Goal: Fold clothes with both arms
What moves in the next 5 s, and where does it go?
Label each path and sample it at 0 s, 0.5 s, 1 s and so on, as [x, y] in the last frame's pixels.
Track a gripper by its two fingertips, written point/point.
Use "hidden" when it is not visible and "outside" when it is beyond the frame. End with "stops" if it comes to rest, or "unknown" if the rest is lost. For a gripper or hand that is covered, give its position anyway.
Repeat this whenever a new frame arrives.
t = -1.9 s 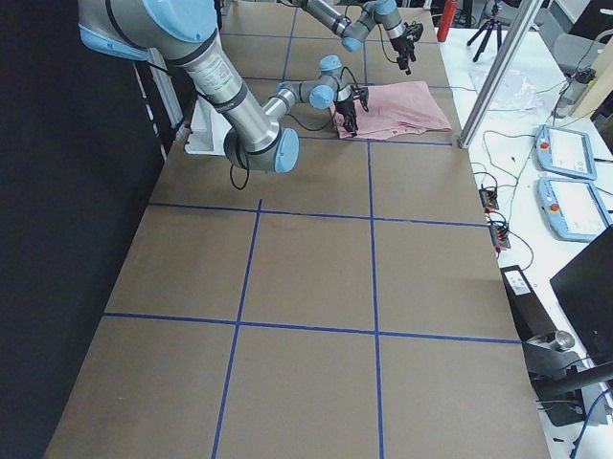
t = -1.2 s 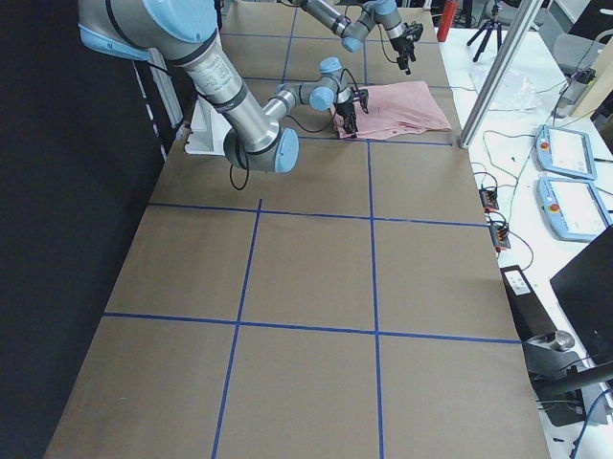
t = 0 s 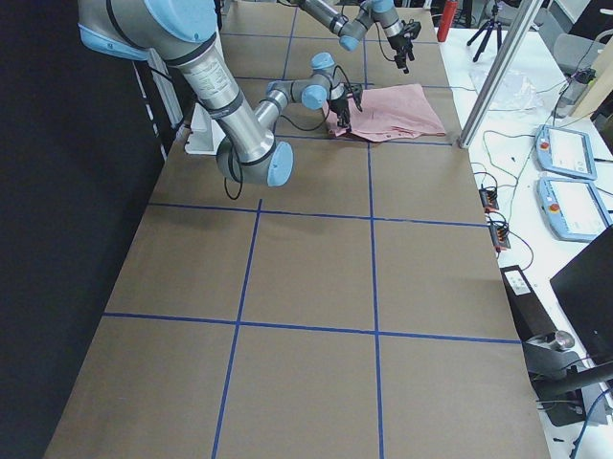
pink shirt: [387, 113] [370, 121] [353, 129] [341, 135] stops
robot's left gripper: [413, 62]/[408, 74] [407, 68]/[402, 79] [386, 79]/[381, 87] [336, 85]/[332, 91] [302, 99]/[302, 105] [286, 107]/[286, 112] [276, 110]/[277, 115] stops
robot's right gripper: [349, 131]/[349, 132] [318, 134]/[318, 134] [297, 139]/[297, 140] stops

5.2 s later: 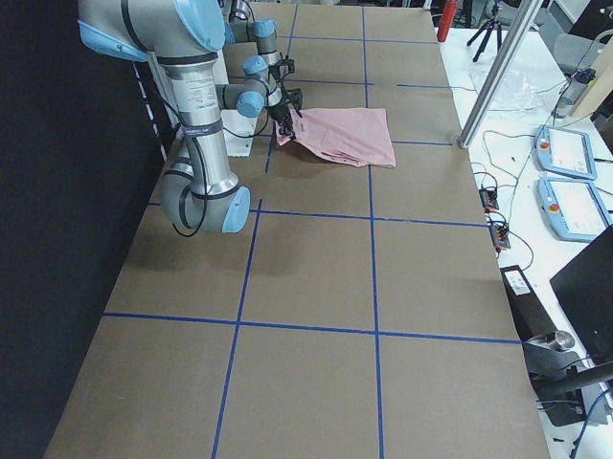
pink shirt: [341, 135] [334, 136] [328, 138] [324, 139] [329, 140] [334, 141] stops
robot's left gripper: [277, 110]/[277, 110] [270, 84]/[270, 84] [278, 74]/[278, 74] [309, 80]/[309, 80] [336, 88]/[336, 88] [360, 94]/[359, 99] [360, 83]/[357, 92] [360, 51]/[353, 60] outside/[362, 10] outside outside
robot's right gripper: [294, 139]/[294, 139] [286, 124]/[286, 125] [285, 127]/[285, 128] [310, 133]/[310, 134] [339, 142]/[339, 142] [365, 148]/[365, 155] [367, 136]/[367, 151] [377, 142]/[381, 158] [391, 194]/[405, 215] [363, 276]/[371, 305] [338, 300]/[338, 334]

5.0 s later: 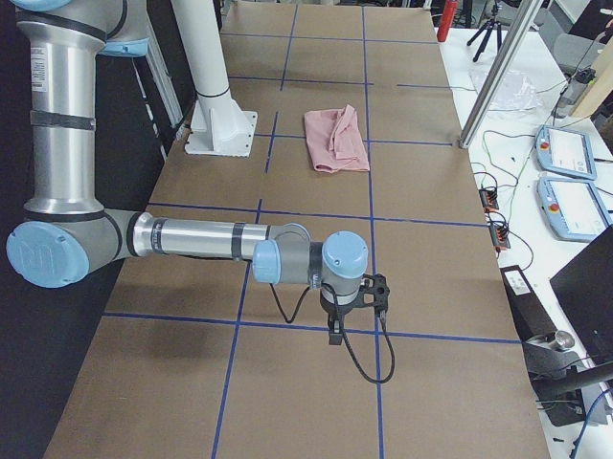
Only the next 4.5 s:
robot's right gripper: [335, 302]/[336, 336] [327, 309]/[325, 344] [328, 308]/[326, 342] stops

